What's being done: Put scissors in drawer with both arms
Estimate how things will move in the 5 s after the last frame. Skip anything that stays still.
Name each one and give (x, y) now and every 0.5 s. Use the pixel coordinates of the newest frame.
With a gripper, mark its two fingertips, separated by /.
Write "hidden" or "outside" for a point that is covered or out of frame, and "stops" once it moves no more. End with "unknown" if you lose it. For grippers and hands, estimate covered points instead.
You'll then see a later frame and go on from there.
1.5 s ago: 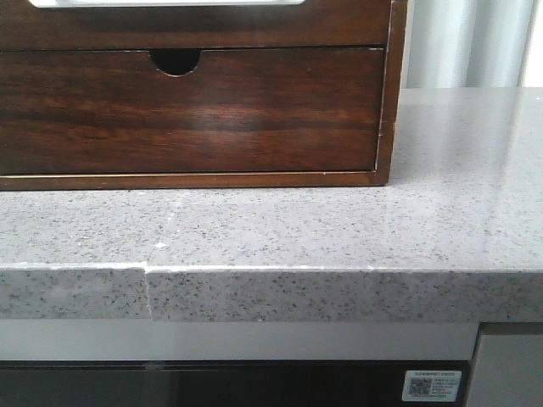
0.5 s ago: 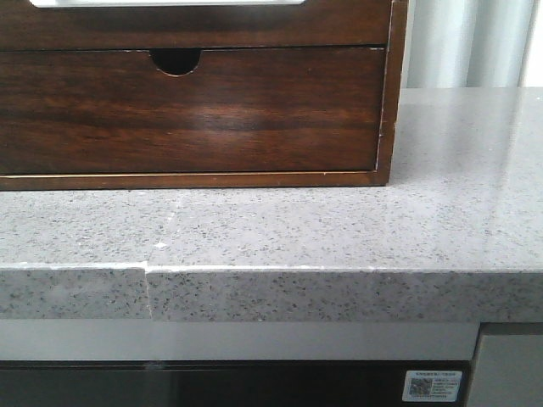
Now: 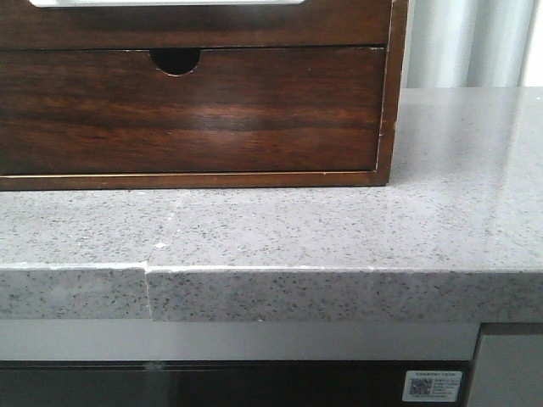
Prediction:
dark wooden drawer with white handle: (191, 19) (191, 19) (191, 19) (191, 19) (191, 19) (191, 19) (191, 19) (191, 19) (191, 19) (193, 20) (205, 25)
left gripper: outside outside outside outside outside outside outside (36, 45)/(29, 35) (81, 40)/(72, 31) (100, 13)/(87, 3) outside

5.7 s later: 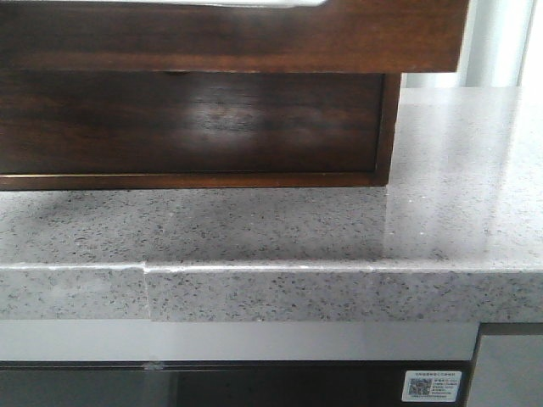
dark wooden drawer with white handle: (221, 32) (225, 37) (229, 42) stops

